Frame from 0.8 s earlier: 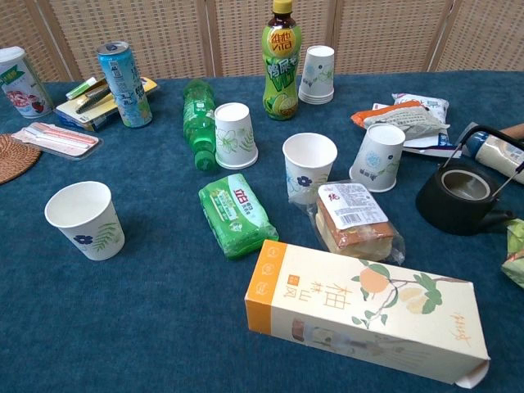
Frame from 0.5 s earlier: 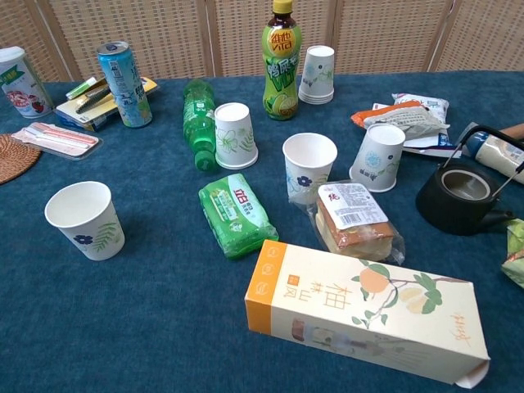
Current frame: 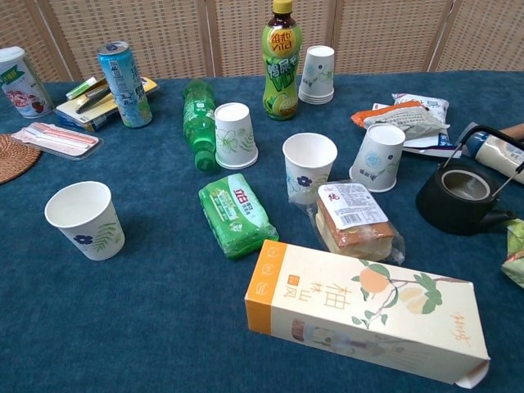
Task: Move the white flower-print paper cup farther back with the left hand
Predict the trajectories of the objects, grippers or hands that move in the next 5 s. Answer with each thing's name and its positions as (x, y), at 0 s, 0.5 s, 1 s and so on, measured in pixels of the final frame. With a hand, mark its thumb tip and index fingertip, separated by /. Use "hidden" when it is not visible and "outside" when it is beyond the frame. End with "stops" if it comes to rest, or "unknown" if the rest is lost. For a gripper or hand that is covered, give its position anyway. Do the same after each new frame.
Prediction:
white flower-print paper cup: (86, 220) (86, 220) (86, 220) (83, 221) (54, 209) (27, 201) (79, 190) (97, 179) (100, 173) (97, 181) (79, 165)
five-fingered robot hand: outside outside (25, 242)/(68, 161) (65, 236)/(99, 174) (40, 219)/(68, 181) (15, 213)/(50, 179) (40, 202)/(89, 143) (49, 194)/(92, 131) (57, 191)/(90, 131) (81, 203)/(110, 151) (64, 187)/(93, 142)

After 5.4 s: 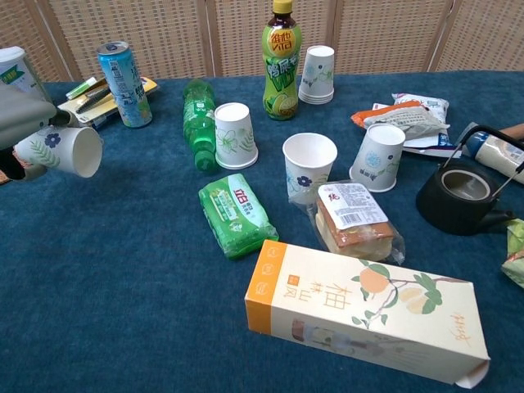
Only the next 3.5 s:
white flower-print paper cup: (61, 150) (54, 146) (68, 153) (79, 158) (88, 165) (94, 170) stops
five-fingered robot hand: (46, 169)/(78, 127) (28, 156)/(73, 128) (46, 161)/(88, 138) (59, 166)/(97, 143) (63, 170)/(111, 139) (50, 159)/(109, 112) (32, 143)/(85, 87) outside

